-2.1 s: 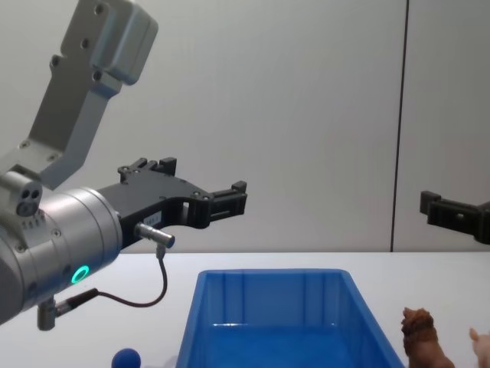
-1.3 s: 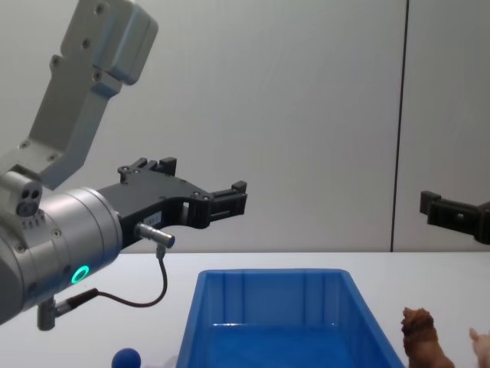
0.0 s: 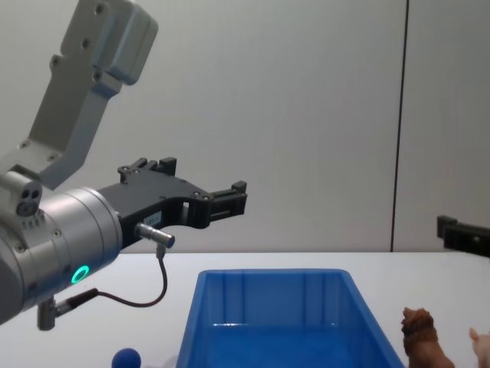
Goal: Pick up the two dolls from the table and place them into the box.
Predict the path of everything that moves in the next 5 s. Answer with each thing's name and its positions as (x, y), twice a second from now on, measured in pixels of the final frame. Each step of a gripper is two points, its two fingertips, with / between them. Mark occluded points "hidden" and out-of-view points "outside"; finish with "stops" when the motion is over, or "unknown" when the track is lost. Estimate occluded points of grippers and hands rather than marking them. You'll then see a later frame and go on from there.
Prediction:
pink toy pig: (485, 353) (485, 353) (485, 353) (485, 353) (478, 319) (472, 285) (452, 250) (371, 240) (281, 327) (260, 335) (244, 341)
robot's right gripper: (440, 232)/outside (448, 289)/outside (464, 336)/outside outside outside (481, 344)/outside (443, 262)/(470, 255) (364, 234)/(389, 228) (276, 254)/(321, 241) (278, 256)/(338, 241) (336, 251)/(400, 237)

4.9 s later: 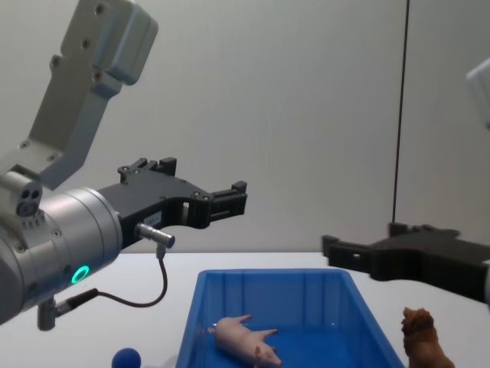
brown toy lion: (425, 347) (425, 347) (425, 347) (425, 347) (420, 346) (415, 310) (381, 251) (332, 277) (314, 354) stops
robot's left gripper: (172, 170)/(237, 194) (172, 170)/(237, 194) (172, 170)/(237, 194) (172, 170)/(237, 194) (172, 170)/(237, 194) (172, 170)/(237, 194) (172, 170)/(237, 194) (172, 170)/(237, 194) (172, 170)/(237, 194) (172, 170)/(237, 194) (163, 179)/(229, 202)
robot's right gripper: (327, 248)/(390, 235) (371, 283)/(436, 270) (392, 335)/(459, 319) outside/(456, 354) outside (417, 343)/(437, 338) (383, 263)/(403, 258) (314, 253)/(342, 249) (299, 263)/(356, 254) (352, 252)/(418, 242) (379, 246)/(446, 235)

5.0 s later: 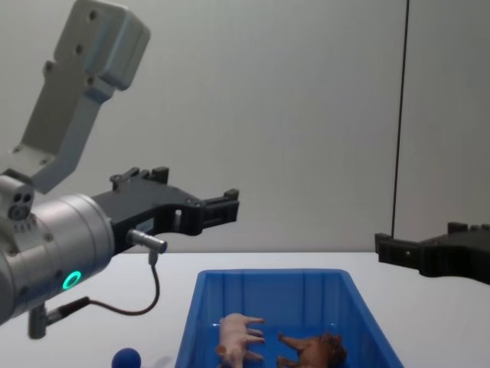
blue rounded toy: (126, 364) (126, 364) (126, 364) (126, 364) hidden (129, 364) (132, 361) (142, 307) (181, 243) (246, 337) (261, 353)
robot's left gripper: (163, 179)/(229, 202) (125, 213)/(191, 231) (100, 257)/(166, 276) (89, 302)/(153, 324) (92, 334)/(154, 356) (110, 353)/(146, 365) (124, 348)/(140, 352) (139, 288)/(149, 291) (179, 224)/(185, 226) (231, 198)/(253, 201) (252, 189)/(302, 192)
robot's right gripper: (379, 246)/(446, 235) (386, 245)/(455, 233) stops

